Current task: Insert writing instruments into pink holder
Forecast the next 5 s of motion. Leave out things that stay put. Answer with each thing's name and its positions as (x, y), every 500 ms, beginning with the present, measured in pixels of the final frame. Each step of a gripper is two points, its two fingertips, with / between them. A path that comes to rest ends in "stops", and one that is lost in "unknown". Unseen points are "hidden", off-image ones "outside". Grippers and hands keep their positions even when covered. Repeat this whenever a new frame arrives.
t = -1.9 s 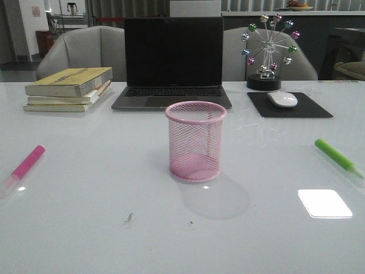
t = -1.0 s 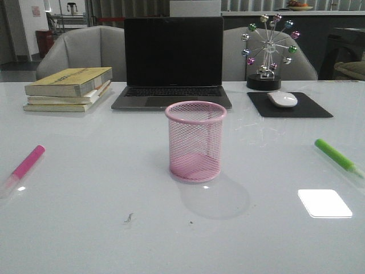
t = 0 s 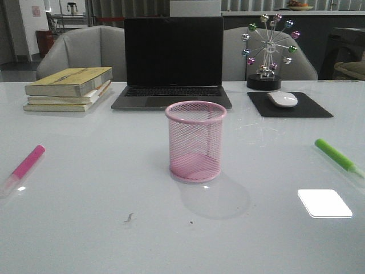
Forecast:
green highlighter pen: (339, 158) (339, 158) (339, 158) (339, 158) (339, 158) (339, 158) (339, 158) (337, 160) (333, 154) (262, 75) (193, 67)
robot's right gripper: outside outside outside (363, 74)/outside (330, 122)/(364, 119) (324, 151)/(357, 150) (320, 154)/(353, 152) (320, 162)/(346, 162) (318, 157)/(335, 157) (254, 62)/(270, 63) (167, 54)/(183, 55)

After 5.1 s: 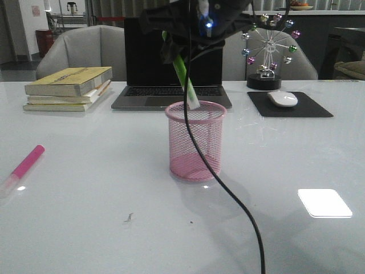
green highlighter pen: (180, 70) (183, 79) (189, 113) (191, 132) stops
robot's left gripper: outside outside outside outside outside outside outside (1, 96)/(27, 95) (22, 139)/(46, 138) (26, 158)/(49, 158) (25, 159)/(48, 159)
robot's right gripper: (167, 59)/(183, 59) (169, 65)/(184, 65) (173, 56)/(195, 55) outside outside outside stops

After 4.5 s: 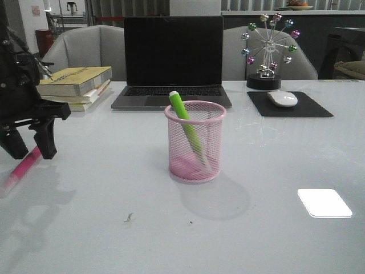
pink highlighter pen: (22, 170) (22, 170) (22, 170) (22, 170) (30, 165) (51, 150) (121, 42) (195, 45) (206, 79) (199, 116) (195, 130)
robot's left gripper: (26, 158)/(49, 158) (25, 159)/(48, 159) (24, 158)/(47, 158) (24, 163)/(46, 163) (27, 168)/(39, 168) (70, 137)/(80, 138) (137, 14)/(148, 13) (200, 8)/(213, 5) (214, 52)/(227, 51) (215, 52)/(240, 52) outside

